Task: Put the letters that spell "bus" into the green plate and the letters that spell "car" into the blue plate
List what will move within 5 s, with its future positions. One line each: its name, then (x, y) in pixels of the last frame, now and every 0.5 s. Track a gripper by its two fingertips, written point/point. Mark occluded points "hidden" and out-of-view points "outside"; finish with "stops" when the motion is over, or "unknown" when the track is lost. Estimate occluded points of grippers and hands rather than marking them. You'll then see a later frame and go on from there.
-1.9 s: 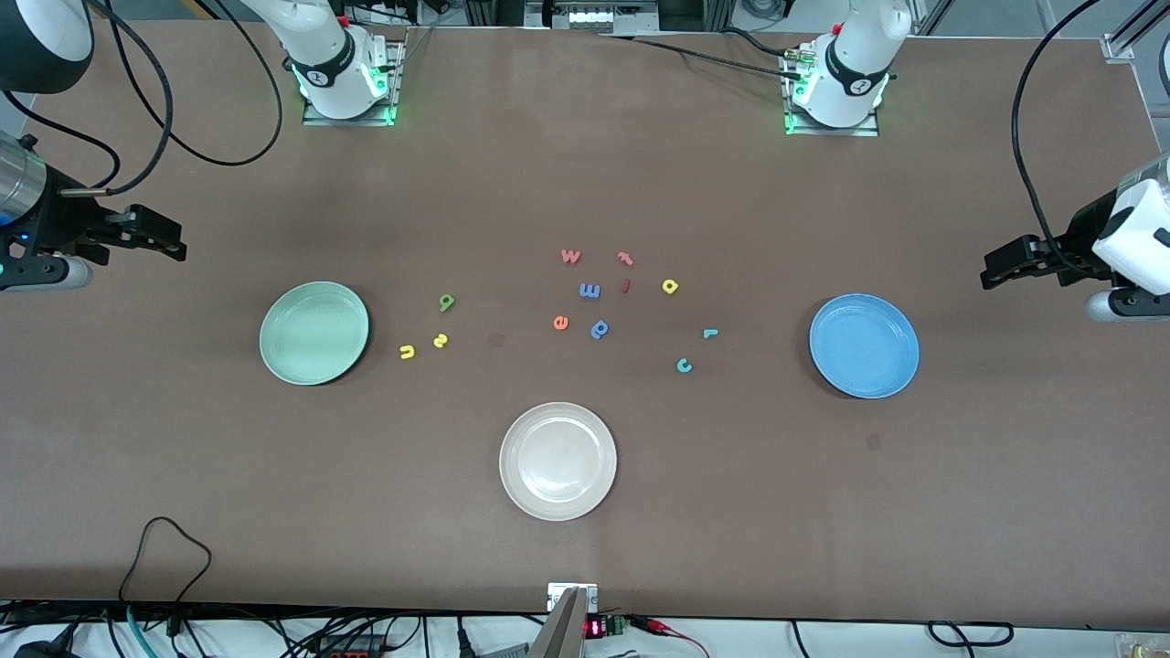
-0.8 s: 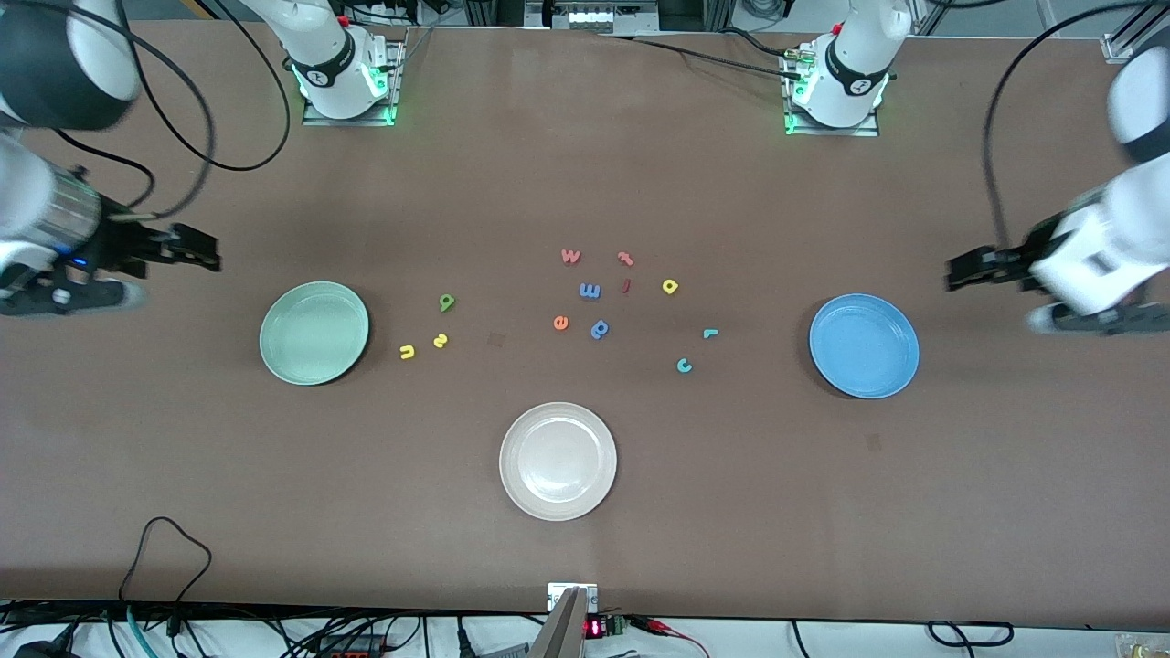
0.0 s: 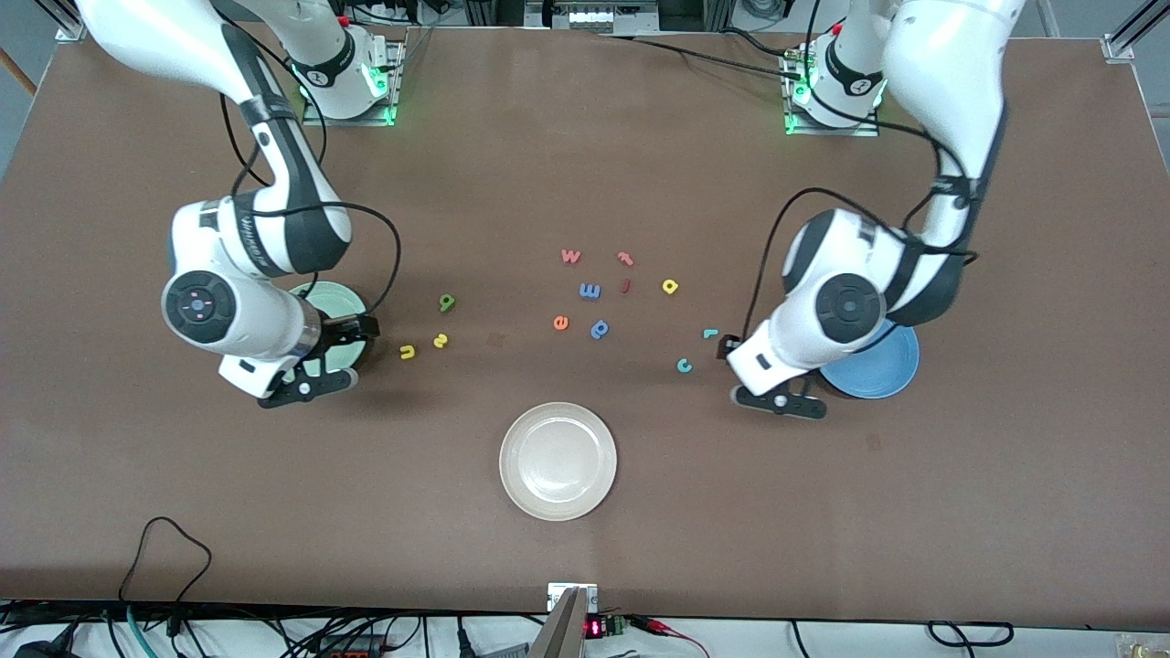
yellow letter u: (406, 351) (406, 351) hidden hidden hidden hidden hidden hidden (309, 347) hidden (307, 347)
robot's left gripper: (729, 360)/(774, 368) (687, 373)/(721, 379) (671, 364)/(704, 369) (666, 358)/(697, 364) (670, 360)/(694, 364) (668, 364)/(691, 368) (670, 366)/(691, 370) (687, 373)/(701, 376) (835, 358)/(850, 360) (846, 349)/(861, 350) (798, 343)/(838, 352)
robot's right gripper: (314, 350)/(367, 336) (358, 360)/(407, 347) (387, 366)/(417, 358) (391, 366)/(420, 358) (398, 359)/(424, 352) (398, 358)/(421, 351) (402, 358)/(415, 354) (370, 358)/(384, 354) (295, 342)/(315, 338) (326, 343)/(360, 336) (406, 336)/(431, 332)

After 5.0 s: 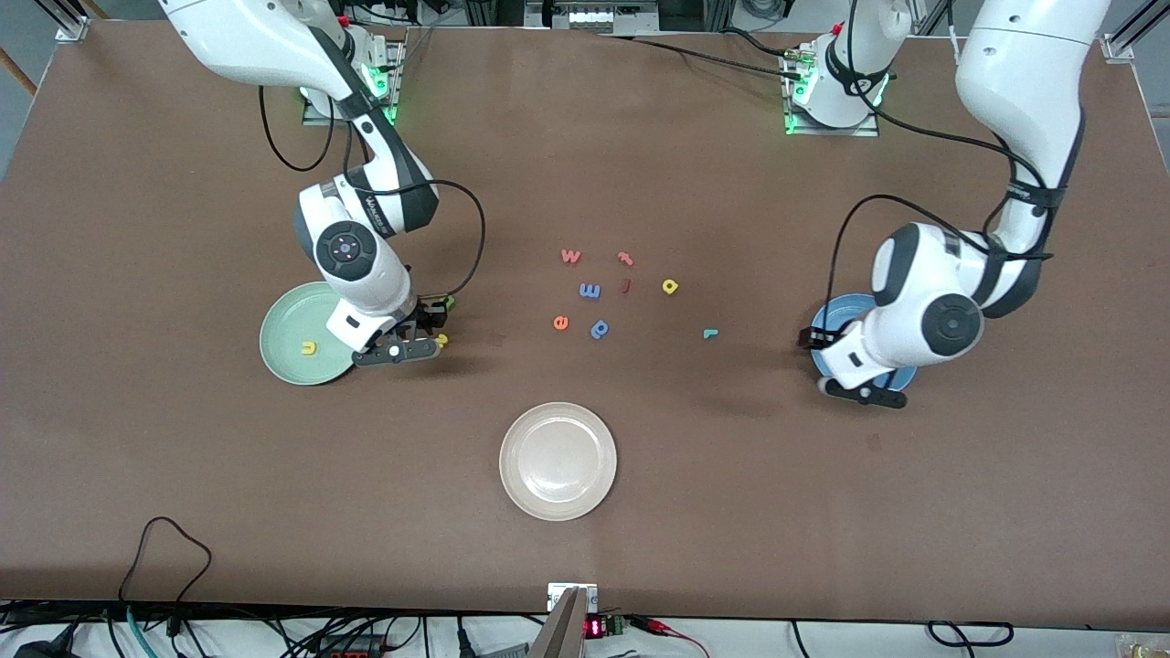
yellow letter s: (441, 340) hidden hidden hidden hidden hidden hidden (324, 331) stops
teal letter r: (709, 333) (709, 333) hidden hidden hidden hidden hidden hidden (868, 345) stops
robot's left gripper: (804, 344)/(844, 352) (723, 330)/(758, 339) (699, 322)/(732, 329) (699, 331)/(730, 335) (709, 334)/(725, 336) (728, 342)/(741, 343) (866, 349)/(880, 348) (859, 342)/(886, 341) (783, 329)/(828, 337) (678, 287)/(716, 299) (651, 266)/(687, 279)
robot's right gripper: (404, 335)/(429, 331) (421, 347)/(445, 344) (428, 350)/(452, 346) (429, 348)/(453, 344) (430, 348)/(453, 344) (435, 348)/(449, 346) (372, 353)/(386, 351) (308, 333)/(333, 329) (364, 327)/(400, 324) (425, 318)/(452, 318) (433, 315)/(460, 315)

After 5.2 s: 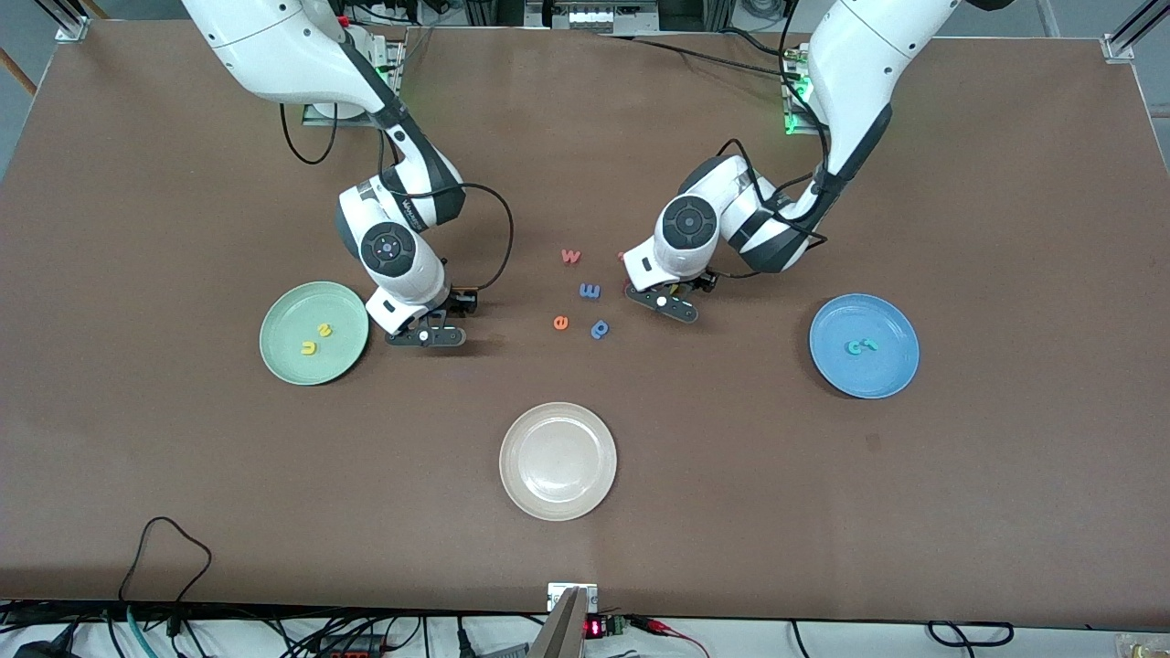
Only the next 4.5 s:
robot's left gripper: (656, 271)/(691, 284) (656, 279)/(689, 292) (660, 280)/(687, 291) (666, 284)/(679, 289) (750, 315)/(765, 317) (835, 338)/(851, 338) (818, 350)/(840, 351) (860, 375)/(914, 376) (930, 390)/(998, 388) (969, 369)/(1041, 365)
robot's right gripper: (435, 314)/(462, 313) (435, 311)/(461, 311) (439, 308)/(464, 307) (444, 307)/(462, 306) (445, 305)/(460, 305) (379, 316)/(395, 315) (311, 327)/(327, 325) (271, 335)/(323, 329) (166, 292)/(237, 287) (123, 242)/(197, 238)

